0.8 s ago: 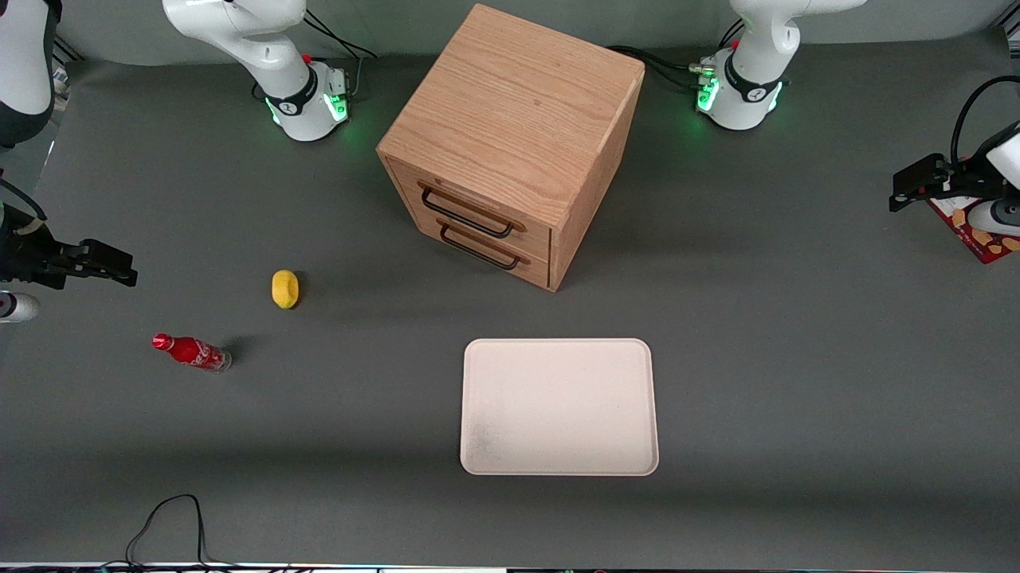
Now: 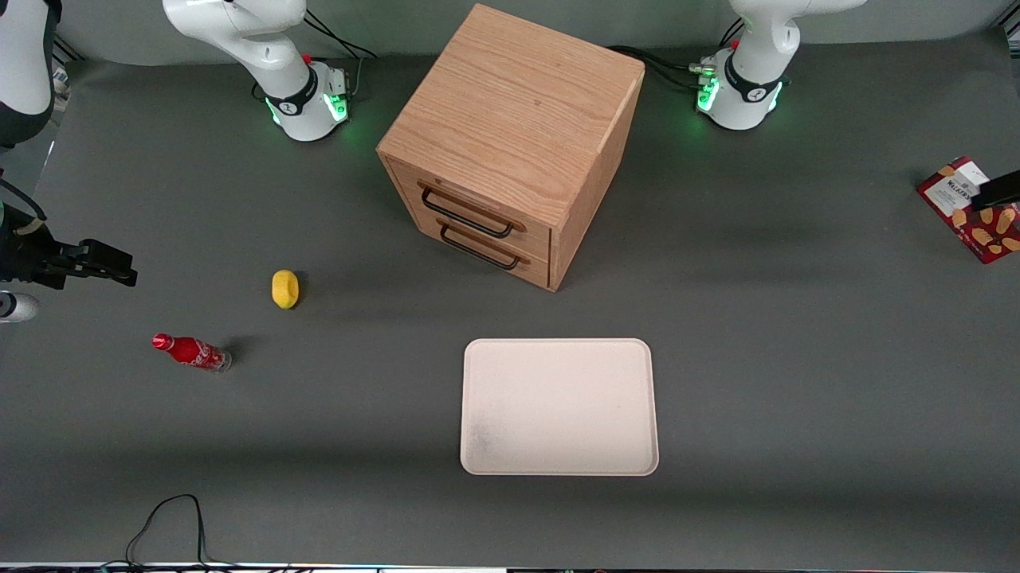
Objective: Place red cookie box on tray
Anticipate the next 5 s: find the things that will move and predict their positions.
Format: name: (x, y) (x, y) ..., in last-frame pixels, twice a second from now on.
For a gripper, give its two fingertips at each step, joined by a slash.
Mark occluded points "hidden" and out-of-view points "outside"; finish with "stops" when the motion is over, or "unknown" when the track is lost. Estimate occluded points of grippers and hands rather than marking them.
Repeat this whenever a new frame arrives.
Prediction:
red cookie box: (975, 210) (975, 210) (975, 210) (975, 210) (965, 231) (951, 257) (938, 284) (821, 325) (698, 368) (657, 392) (651, 393)
gripper: (977, 205)/outside outside outside (987, 222)/outside (967, 209)/(982, 200) (976, 212)/(979, 211) (951, 268)/(954, 268) (830, 303)/(833, 304) (683, 359)/(686, 360) (649, 382)/(651, 382) (645, 388)/(648, 388)

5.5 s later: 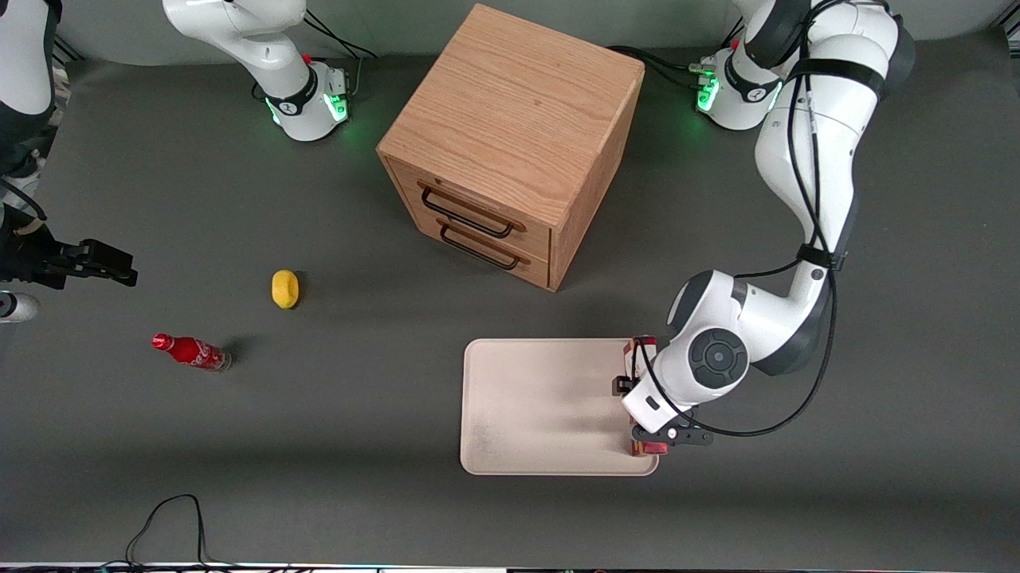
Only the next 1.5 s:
gripper: (625, 393)/(665, 396) (710, 365)/(767, 361) (841, 241)/(909, 234) (869, 184)/(938, 181)

